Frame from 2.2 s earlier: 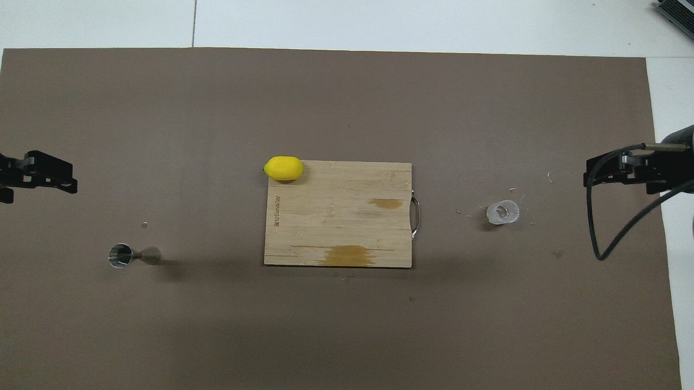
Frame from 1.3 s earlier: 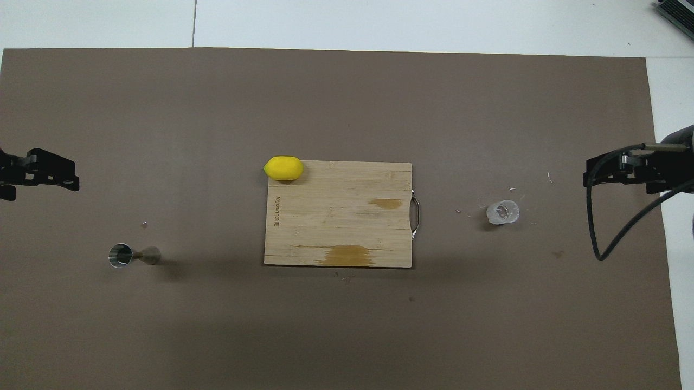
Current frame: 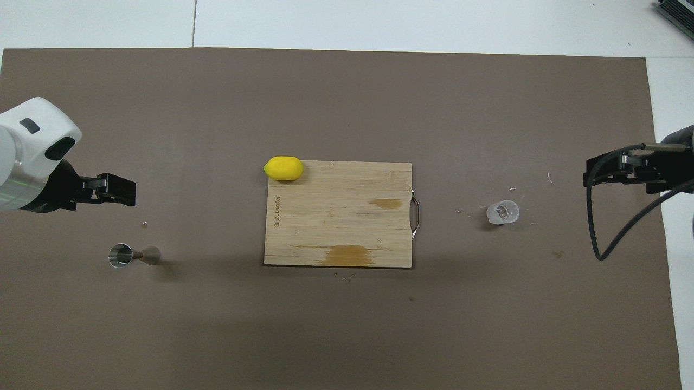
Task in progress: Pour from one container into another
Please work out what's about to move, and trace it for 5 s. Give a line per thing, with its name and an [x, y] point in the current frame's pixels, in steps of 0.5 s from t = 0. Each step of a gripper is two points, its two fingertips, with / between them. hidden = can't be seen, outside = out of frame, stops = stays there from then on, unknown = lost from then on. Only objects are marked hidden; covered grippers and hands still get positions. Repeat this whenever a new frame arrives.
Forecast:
steel jigger: [133, 256] [133, 256] [133, 256] [133, 256] [133, 256] [133, 256] [133, 256] [133, 256] [133, 255] [134, 253] [146, 246]
robot's left gripper: [129, 198]/[74, 202] [136, 204]/[85, 207] [64, 215]/[30, 198] [41, 234]/[32, 196] [58, 253]/[61, 212] [91, 275]/[97, 233] [113, 283]/[119, 242] [121, 275]/[127, 233] [126, 273]/[131, 235] [131, 265]/[134, 242] [139, 257]/[142, 234]

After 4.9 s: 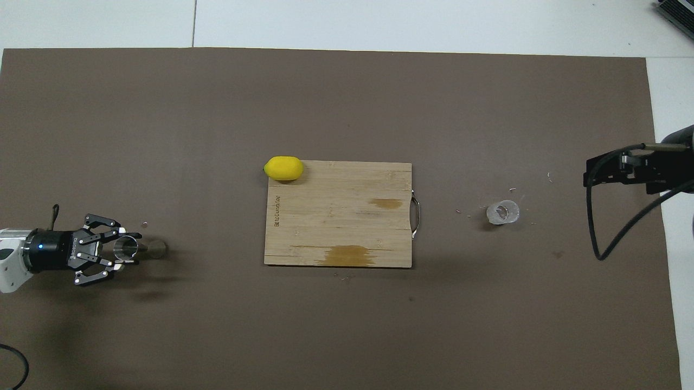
steel jigger: [139, 248] [196, 230] [264, 222] [322, 220] [356, 212] [360, 208] [361, 207] [355, 202] stops
robot's left gripper: [136, 260]/[139, 236] [193, 241]/[198, 217] [267, 233]/[271, 209] [336, 226]/[334, 204] [372, 221]/[364, 199] [372, 215]/[364, 193] [374, 214]/[365, 192] [365, 220]/[348, 182] [345, 227]/[331, 190] [308, 247]/[299, 209] [267, 253]/[263, 215]
robot's right gripper: [653, 186]/[593, 180] [653, 186]/[593, 180] [653, 186]/[593, 180] [653, 187]/[593, 180] [653, 188]/[593, 181] [655, 188]/[594, 181] [658, 189]/[598, 174] [626, 193]/[581, 155] [585, 189]/[560, 149] [538, 207]/[523, 170] [530, 219]/[519, 182]

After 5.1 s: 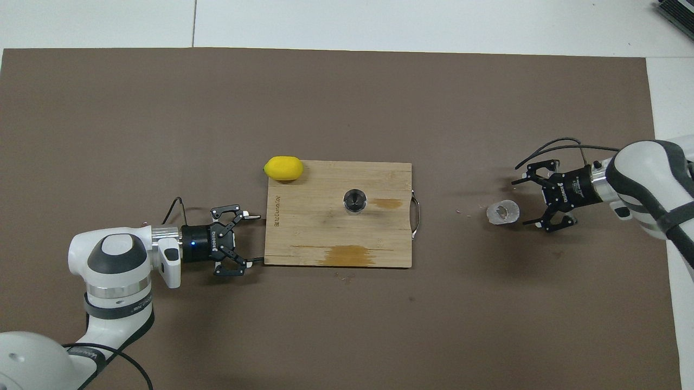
small clear plastic cup: [502, 212] [502, 212] [502, 211] [499, 202] [461, 183] [449, 177] [422, 180] [390, 188] [377, 199] hidden hidden
robot's left gripper: [260, 255]/[257, 217] [204, 258]/[208, 219] [155, 253]/[161, 213] [92, 252]/[88, 215] [21, 244]/outside [19, 258]/outside [37, 253]/outside [30, 226]/outside [37, 194]/outside [38, 183]/outside [57, 181]/outside
robot's right gripper: [527, 220]/[516, 184] [516, 224]/[507, 190] [506, 222]/[498, 192] [503, 212]/[499, 192] [461, 195]/[460, 174] [440, 186]/[436, 164] [422, 192]/[415, 170] [399, 197]/[391, 174] [393, 208]/[382, 186] [390, 198]/[377, 178] [385, 193]/[371, 174]

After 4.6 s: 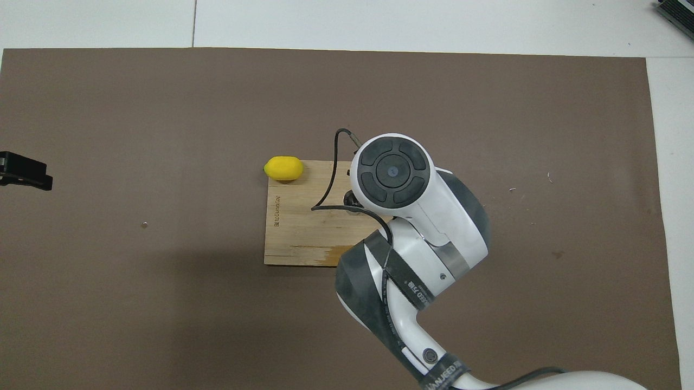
robot's right gripper: [390, 195]/[377, 175] [385, 193]/[371, 174] [385, 194]/[369, 177] [382, 195]/[364, 179] [387, 187]/[368, 172] [388, 185]/[369, 170] [391, 188]/[371, 174] [388, 189]/[368, 176] [381, 193]/[361, 179] [382, 194]/[365, 177] [398, 188]/[384, 168]

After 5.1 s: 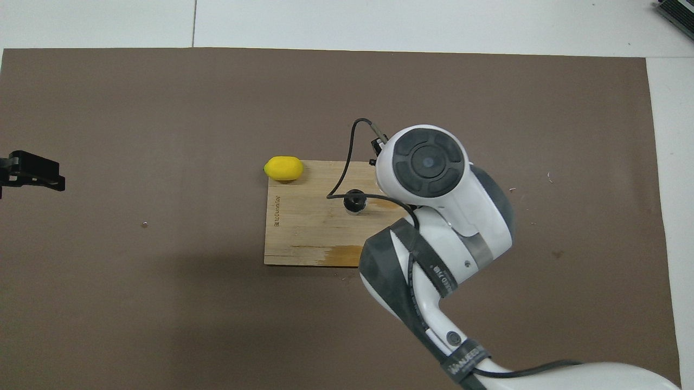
small clear plastic cup: hidden [419, 170] [476, 181] [508, 192] [510, 198] stops
robot's right gripper: [404, 184]/[391, 163] [435, 174]/[426, 152] [482, 192]/[473, 171] [512, 201]/[503, 182] [513, 212]/[504, 193] [518, 208]/[509, 189] [530, 208]/[518, 179] [519, 214]/[506, 183] [551, 213]/[527, 180] [567, 205]/[527, 186] [610, 172]/[560, 160]

